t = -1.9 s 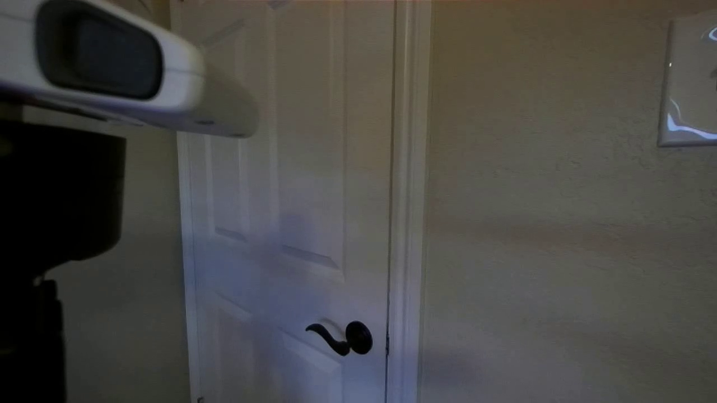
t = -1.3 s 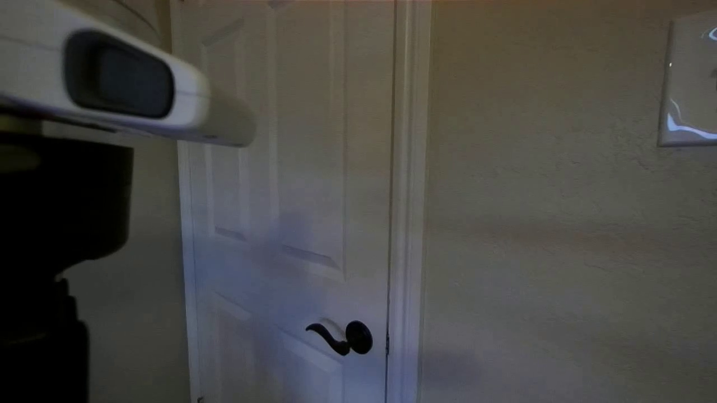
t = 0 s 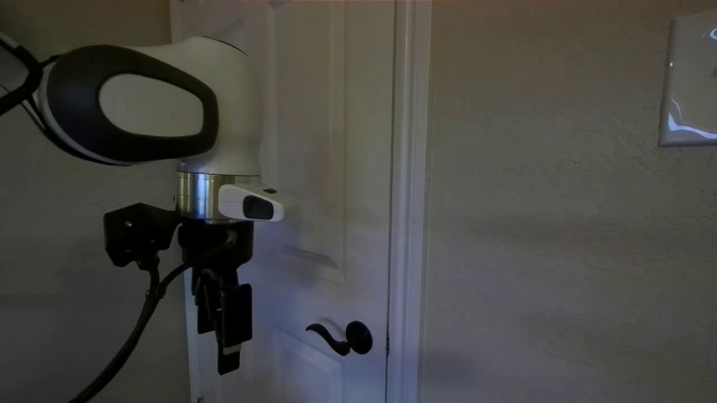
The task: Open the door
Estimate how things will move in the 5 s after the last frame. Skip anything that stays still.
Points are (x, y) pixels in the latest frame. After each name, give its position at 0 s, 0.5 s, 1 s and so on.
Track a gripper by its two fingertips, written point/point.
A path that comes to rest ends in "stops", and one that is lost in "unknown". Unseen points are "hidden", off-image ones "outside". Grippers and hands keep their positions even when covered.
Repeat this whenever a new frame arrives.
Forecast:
gripper: (231, 366)/(210, 331) (237, 373)/(223, 336) (248, 369)/(253, 331) (271, 361)/(283, 322) (270, 363)/(283, 324) (284, 364)/(306, 326) (295, 343)/(318, 306) (306, 355)/(322, 328) (322, 338)/(328, 328) (321, 342)/(327, 332) (321, 367)/(326, 356)

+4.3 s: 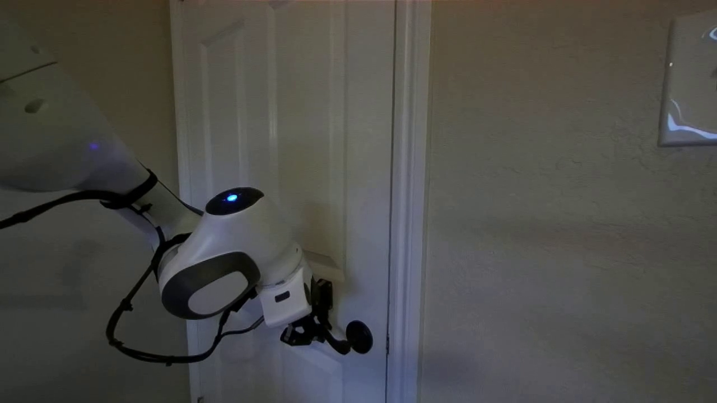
gripper: (322, 338)/(327, 328) (322, 353)/(327, 343) (321, 370)/(326, 359) (321, 372)/(326, 361) (322, 371)/(326, 363) (323, 366)/(324, 363) (317, 373)/(325, 356) (294, 336)/(302, 303) (303, 343)/(312, 303) (308, 346)/(318, 310) (308, 331)/(312, 315)

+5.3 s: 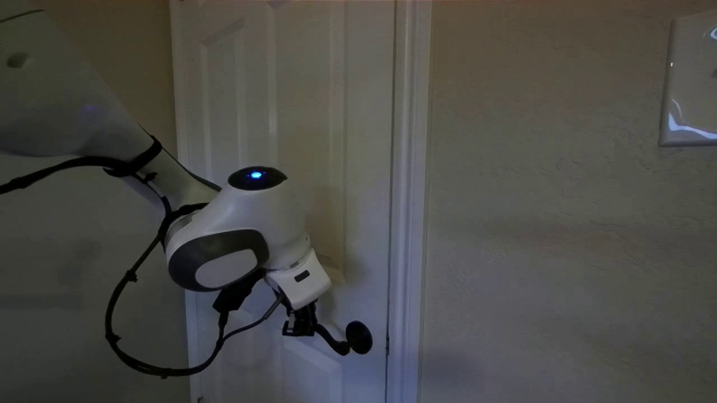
gripper: (311, 333)/(313, 323) (311, 340)/(318, 313) (312, 337)/(316, 324) (312, 337)/(315, 328) (313, 346)/(315, 337) (314, 351)/(316, 342) (315, 355)/(317, 345) (315, 356)/(317, 346) (315, 356)/(317, 346) (312, 364)/(316, 345) (304, 380)/(318, 341)

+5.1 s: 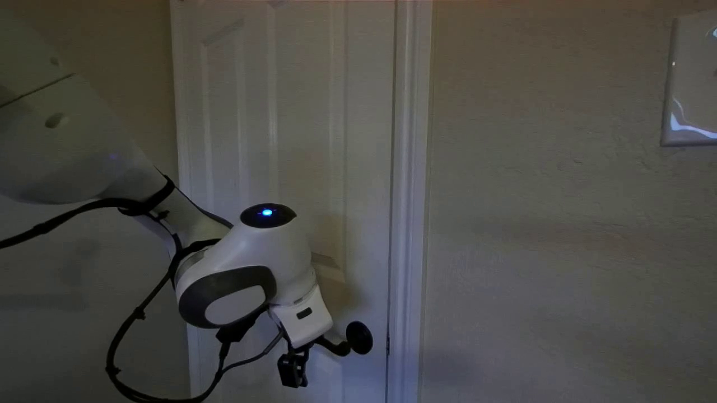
white panel door with black lever handle: (289, 201) (289, 201) (289, 201) (286, 201) (280, 201) stops
gripper: (303, 382)/(319, 340) (302, 382)/(320, 340) (309, 384)/(326, 348) (306, 399)/(315, 382) (291, 402)/(294, 397) outside/(286, 381) (232, 343)/(240, 306) (235, 346)/(244, 306) (257, 357)/(268, 316) (266, 374)/(281, 331) (275, 389)/(293, 345)

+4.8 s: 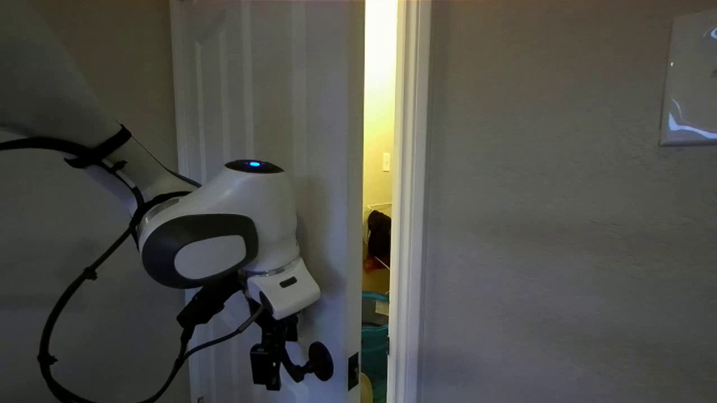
white panel door with black lever handle: (276, 201) (276, 201) (276, 201) (270, 201) (266, 201) (268, 201) (269, 201) (269, 201) (269, 201) (269, 201) (261, 201)
gripper: (276, 384)/(292, 341) (271, 395)/(291, 351) (270, 397)/(290, 353) (247, 390)/(271, 346) (205, 390)/(235, 345) (205, 385)/(236, 341) (233, 380)/(258, 338) (242, 370)/(266, 330) (248, 392)/(274, 349) (248, 401)/(274, 357) outside/(260, 361)

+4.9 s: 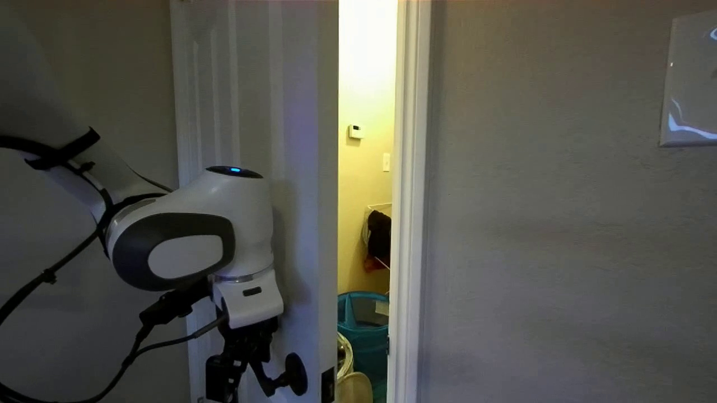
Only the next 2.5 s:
white panel door with black lever handle: (263, 201) (243, 201) (226, 201) stops
gripper: outside/(264, 360) outside/(230, 372) (170, 393)/(206, 345) (165, 324)/(189, 284) (115, 327)/(155, 283) (1, 344)/(92, 288)

